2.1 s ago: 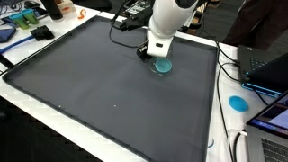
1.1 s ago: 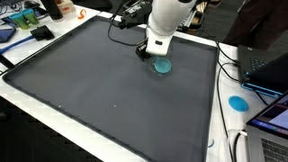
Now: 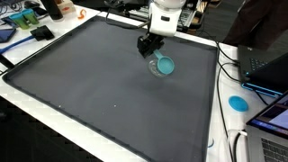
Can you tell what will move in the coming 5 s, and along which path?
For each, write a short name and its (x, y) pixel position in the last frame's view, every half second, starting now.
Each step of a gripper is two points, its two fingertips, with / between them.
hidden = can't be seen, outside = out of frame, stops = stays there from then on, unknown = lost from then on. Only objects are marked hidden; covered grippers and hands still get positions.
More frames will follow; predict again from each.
teal measuring scoop: (165, 63) (171, 60) (180, 56) (189, 54) (195, 55) (195, 59) (195, 62) (195, 65) (194, 67) (193, 68) (192, 69)
gripper: (145, 51)/(154, 46) (150, 48)/(160, 43) (158, 42)/(168, 38) (168, 38)/(178, 35) (176, 37)/(185, 36) (178, 40)/(187, 39) (178, 44)/(187, 44) (178, 47)/(186, 46) (177, 48)/(186, 48) (176, 49)/(186, 48) (174, 49)/(184, 48)

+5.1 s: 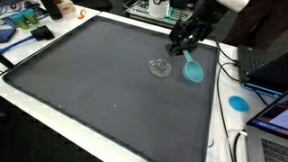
teal measuring scoop: (192, 69) (188, 71) (180, 69) (172, 61) (167, 55) (164, 49) (161, 44) (159, 43) (159, 43) (162, 43) (167, 44)
gripper: (173, 49)/(184, 49) (168, 51)/(180, 50) (160, 51)/(174, 48) (152, 48)/(167, 42) (148, 45)/(161, 38) (146, 43)/(158, 35) (145, 42)/(156, 34) (145, 42)/(156, 34) (146, 43)/(156, 34) (149, 43)/(158, 35) (152, 45)/(162, 36)

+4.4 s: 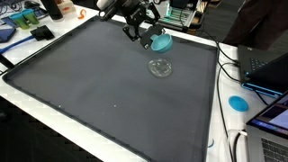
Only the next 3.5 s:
teal measuring scoop: (161, 43) (166, 44) (171, 45) (175, 46) (177, 46) (180, 44) (187, 34) (192, 28)
gripper: (148, 43)/(157, 35) (152, 45)/(162, 36) (156, 45)/(165, 37) (158, 47)/(168, 39) (158, 46)/(168, 38) (159, 40)/(170, 33) (162, 29)/(174, 24) (164, 21)/(177, 16)

